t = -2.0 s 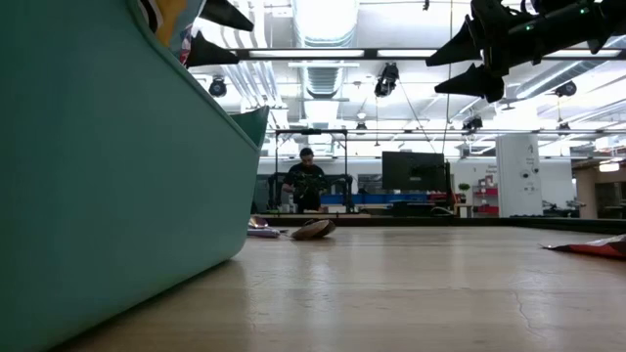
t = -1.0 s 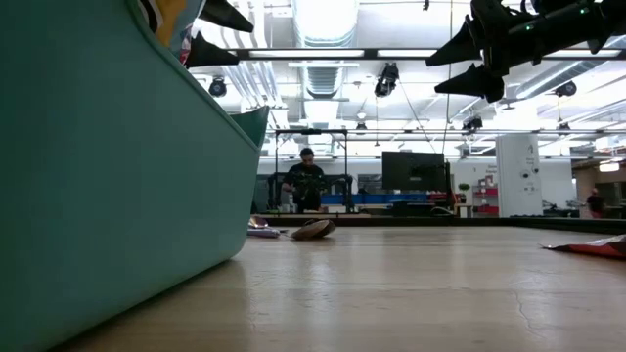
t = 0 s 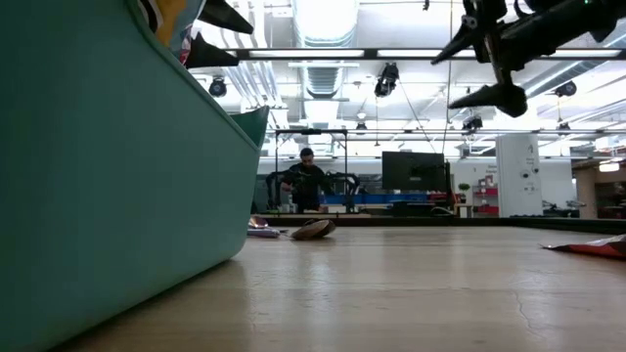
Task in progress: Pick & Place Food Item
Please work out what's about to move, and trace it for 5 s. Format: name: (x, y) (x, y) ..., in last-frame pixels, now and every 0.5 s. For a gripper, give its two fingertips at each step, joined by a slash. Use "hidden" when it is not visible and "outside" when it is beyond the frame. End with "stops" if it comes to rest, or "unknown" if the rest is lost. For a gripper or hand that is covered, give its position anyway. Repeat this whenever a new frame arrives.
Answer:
red-orange snack packet: (603, 247) (603, 247) (603, 247) (603, 247) (603, 247) (603, 247) (605, 248) (618, 247) (615, 246) (566, 205) (498, 145)
robot's left gripper: (240, 52)/(253, 20) (234, 65)/(247, 37) (229, 75)/(242, 50) (228, 76)/(241, 51) (227, 77)/(240, 53) (226, 80)/(239, 56) (224, 82)/(237, 59) stops
robot's right gripper: (431, 65)/(447, 106) (440, 84)/(473, 120) (500, 105)/(567, 128) (545, 152)/outside (586, 191)/outside (592, 231)/outside (597, 252)/outside outside outside (575, 224)/(588, 227) (469, 135)/(475, 141)

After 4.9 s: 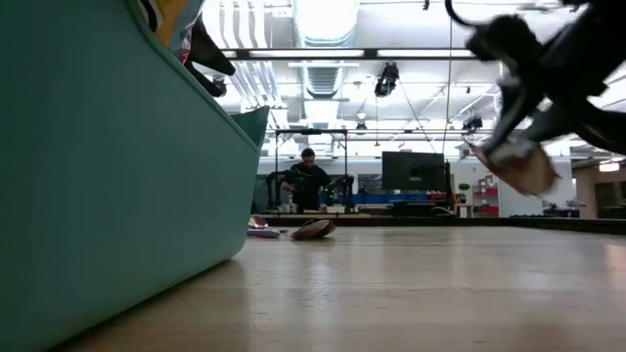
red-orange snack packet: (517, 165) (435, 82) (380, 47) (335, 45) (292, 44) (267, 60) (264, 69) (267, 72) (265, 67) (258, 55) (252, 44)
robot's left gripper: (222, 85)/(235, 62) (220, 88)/(232, 67) (218, 90)/(231, 69) (218, 90)/(231, 69) (220, 87)/(228, 74) (221, 86)/(234, 65) (221, 84)/(238, 61) (228, 76)/(243, 49) (238, 58)/(251, 30) (238, 53)/(253, 24) (240, 48)/(252, 24)
robot's right gripper: (488, 157)/(495, 162) (415, 56)/(418, 62) (366, 22)/(367, 28) (324, 37)/(324, 42) (286, 28)/(288, 32) (259, 42)/(261, 45) (261, 56)/(264, 59) (266, 63)/(270, 66) (257, 38)/(261, 41) (251, 31)/(254, 35) (248, 26)/(251, 30)

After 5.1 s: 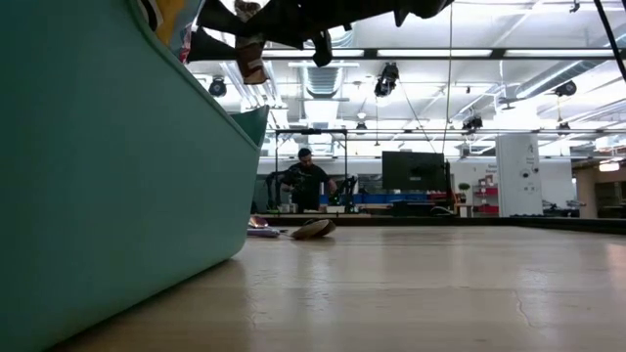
robot's left gripper: (242, 45)/(251, 25) (248, 33)/(248, 32) stops
robot's right gripper: (248, 25)/(251, 30) (248, 26)/(251, 30) (248, 26)/(251, 30) (247, 25)/(250, 30) (246, 23)/(249, 28) (246, 23)/(249, 28) (246, 26)/(250, 31) (246, 26)/(250, 31) (246, 26)/(250, 31) (244, 18)/(251, 30) (239, 8)/(254, 35)

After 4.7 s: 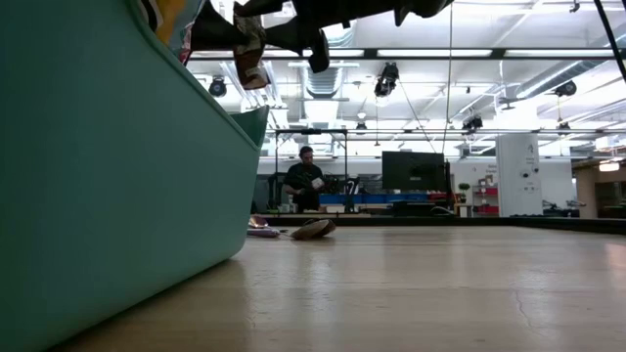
red-orange snack packet: (250, 46) (250, 48) (250, 50) (241, 56) (232, 61) hidden hidden hidden hidden hidden hidden
robot's left gripper: (247, 35)/(247, 35) (247, 35)/(247, 35) (247, 36)/(247, 36) (243, 44)/(243, 44) (204, 54)/(204, 54) (104, 74)/(104, 74) (67, 117)/(67, 117) (76, 137)/(76, 137) (78, 142)/(78, 142) (106, 134)/(106, 134) (107, 140)/(107, 140)
robot's right gripper: (241, 11)/(252, 32) (241, 11)/(256, 37) (265, 9)/(282, 32) (315, 41)/(331, 56) (336, 40)/(353, 57) stops

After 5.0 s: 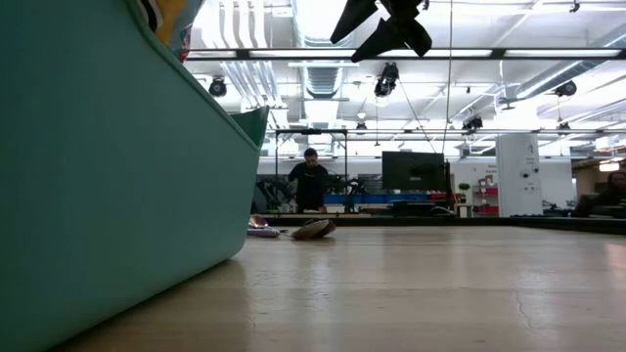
robot's left gripper: (107, 140)/(107, 140) (120, 139)/(120, 139) (117, 156)/(117, 156) (117, 158)/(123, 156) (113, 154)/(132, 149) (125, 118)/(143, 108) (156, 58)/(167, 45) (162, 23)/(167, 5) (169, 29)/(174, 11) (173, 45)/(181, 32) (181, 91)/(198, 76)

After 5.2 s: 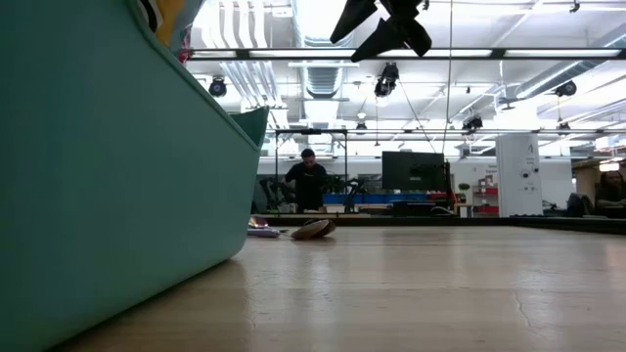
robot's left gripper: (174, 119)/(196, 104) (148, 149)/(173, 142) (132, 169)/(157, 173) (124, 196)/(144, 203) (125, 210)/(145, 217) (127, 210)/(147, 215) (130, 207)/(153, 209) (122, 208)/(147, 210) (123, 203)/(156, 206) (131, 203)/(168, 203) (118, 221)/(156, 222)
robot's right gripper: (334, 42)/(352, 60) (334, 42)/(352, 60) (334, 42)/(352, 59) (335, 45)/(353, 61) (339, 55)/(357, 69) stops

